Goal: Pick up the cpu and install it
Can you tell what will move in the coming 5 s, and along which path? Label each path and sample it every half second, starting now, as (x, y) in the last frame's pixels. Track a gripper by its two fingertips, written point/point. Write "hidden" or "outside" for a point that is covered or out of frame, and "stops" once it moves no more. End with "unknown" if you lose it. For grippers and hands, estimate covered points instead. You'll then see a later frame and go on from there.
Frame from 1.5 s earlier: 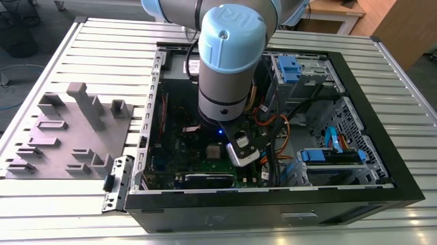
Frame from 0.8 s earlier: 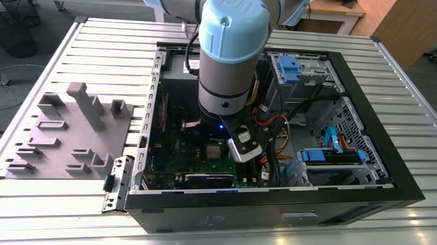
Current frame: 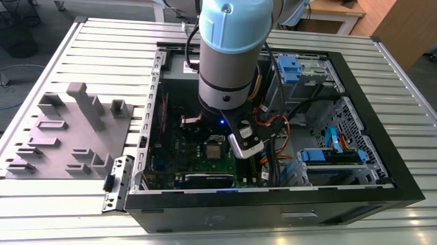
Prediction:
gripper: (229, 151)/(206, 152) (229, 152)/(206, 152) (225, 152)/(210, 152) (219, 152)/(216, 152) stops

